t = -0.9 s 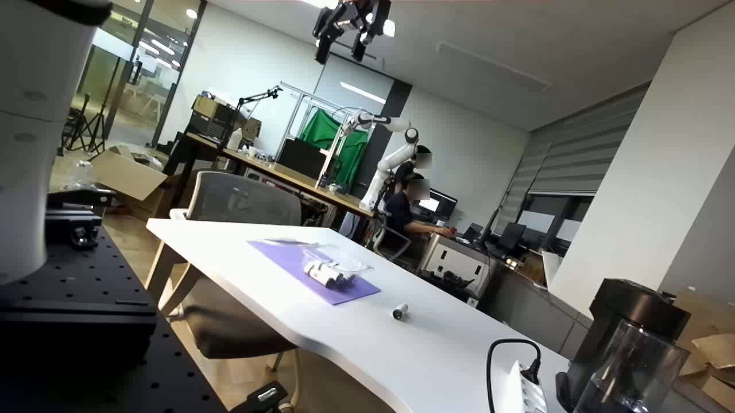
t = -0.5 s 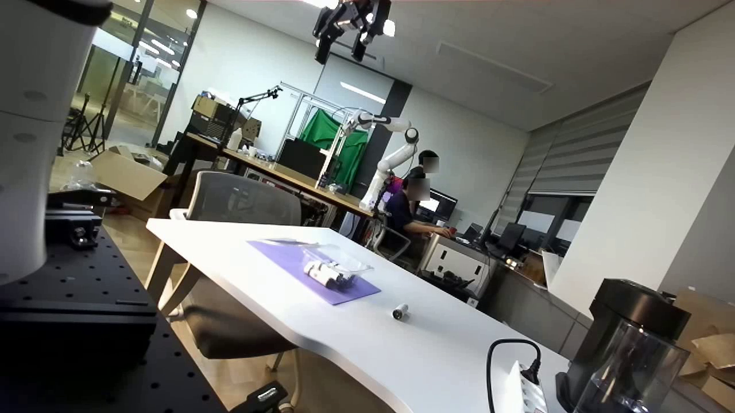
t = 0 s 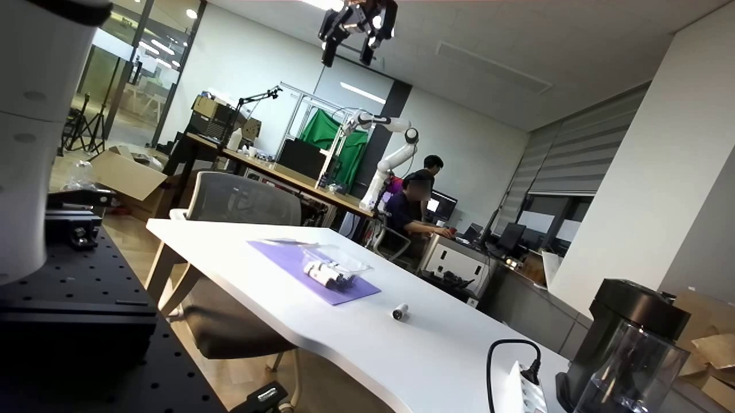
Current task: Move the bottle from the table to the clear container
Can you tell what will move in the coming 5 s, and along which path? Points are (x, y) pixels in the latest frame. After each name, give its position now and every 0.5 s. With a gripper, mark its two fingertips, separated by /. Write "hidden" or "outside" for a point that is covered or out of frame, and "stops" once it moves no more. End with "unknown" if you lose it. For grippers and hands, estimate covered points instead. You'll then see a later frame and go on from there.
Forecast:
gripper: (367, 64)/(330, 65) (446, 116)/(400, 109) (475, 156)/(430, 146) (475, 153)/(431, 143) (475, 165)/(432, 154) (466, 229)/(431, 214) (444, 281)/(413, 265) (426, 302)/(398, 286) (421, 308)/(393, 290) (415, 311)/(387, 294) (412, 312)/(396, 303)

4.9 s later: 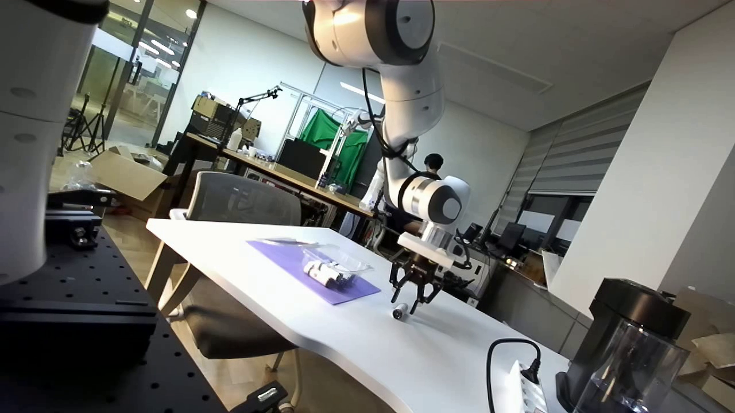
small white bottle: (400, 312) (400, 311) (384, 281) (366, 248) (348, 242) (341, 256) (345, 262) (352, 260) (349, 258) (339, 262) (334, 267)
gripper: (413, 312)/(395, 302) (408, 311)/(400, 306) (417, 282)/(409, 277) (384, 241)/(376, 236) (352, 242)/(345, 237) (347, 254)/(339, 250) (348, 256)/(340, 254) (353, 255)/(347, 255) (350, 252)/(345, 253) (338, 256)/(333, 258) (338, 258)/(329, 261)

